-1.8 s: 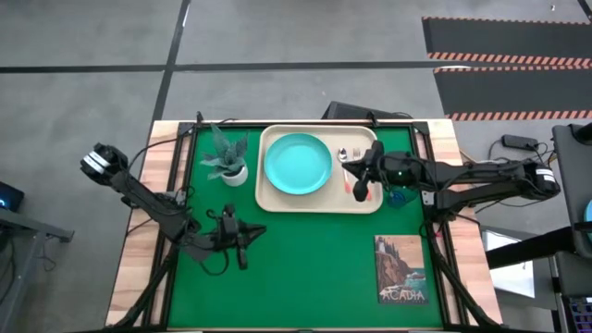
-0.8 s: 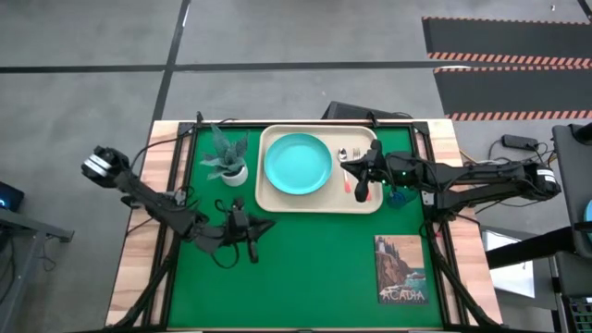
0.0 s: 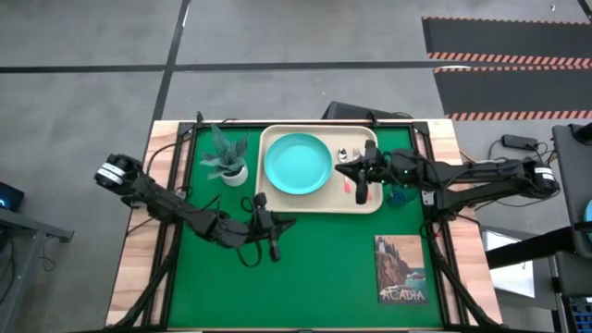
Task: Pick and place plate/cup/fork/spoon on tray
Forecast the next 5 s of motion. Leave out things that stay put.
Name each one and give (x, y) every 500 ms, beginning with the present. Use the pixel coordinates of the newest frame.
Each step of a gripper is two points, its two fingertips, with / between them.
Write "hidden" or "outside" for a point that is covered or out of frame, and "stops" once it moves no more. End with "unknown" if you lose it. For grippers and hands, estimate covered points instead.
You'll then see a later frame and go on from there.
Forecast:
robot's right gripper: (336, 167)/(336, 167) (335, 154)/(335, 154) (337, 150)/(337, 150) (340, 148)/(340, 148) (343, 154)/(343, 154) (342, 156)/(343, 156) (346, 155)/(346, 155) (348, 151)/(348, 151) (347, 158)/(347, 158) (344, 155)/(344, 155) (355, 158)/(355, 158)

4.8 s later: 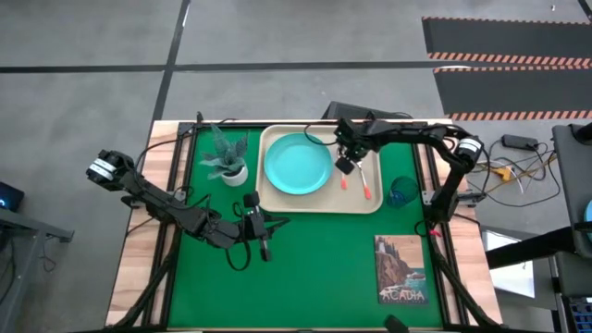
robot's right gripper: (348, 156)/(349, 155) (360, 161)/(360, 161) (357, 161)/(357, 161) (352, 157)/(352, 157) (352, 153)/(353, 152) (354, 154)/(354, 154) (351, 156)/(351, 156) (342, 162)/(342, 161) stops

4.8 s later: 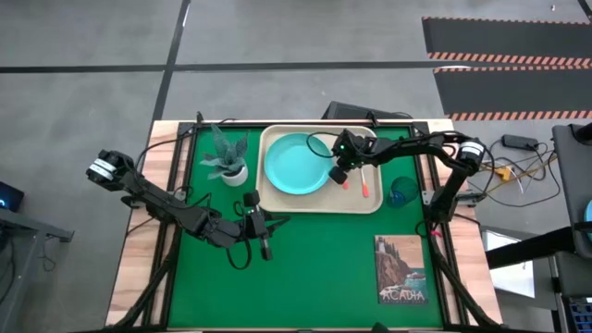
robot's right gripper: (336, 163)/(336, 162) (340, 163)/(340, 163) (341, 163)/(341, 162) (341, 169)/(341, 169) (343, 171)/(343, 170) (342, 163)/(342, 163) (346, 154)/(346, 154) (347, 157)/(347, 157) (351, 161)/(351, 160) (353, 157)/(353, 157) (339, 145)/(339, 145)

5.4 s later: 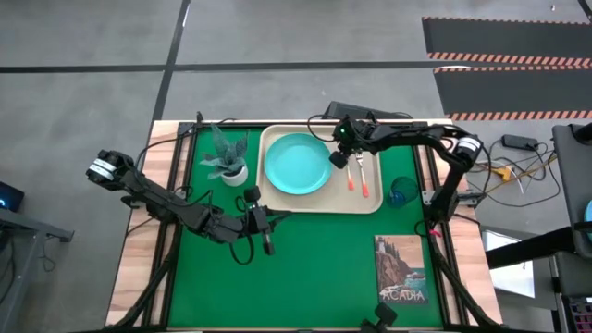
robot's left gripper: (291, 211)/(291, 211) (291, 211)/(291, 211) (285, 216)/(285, 216) (268, 231)/(268, 231) (249, 213)/(249, 213) (241, 206)/(241, 206) stops
robot's right gripper: (339, 146)/(339, 146) (341, 147)/(341, 147) (334, 150)/(334, 150) (349, 164)/(349, 164) (369, 170)/(369, 169) (378, 171)/(378, 171) (381, 174)/(381, 174) (376, 179)/(376, 179) stops

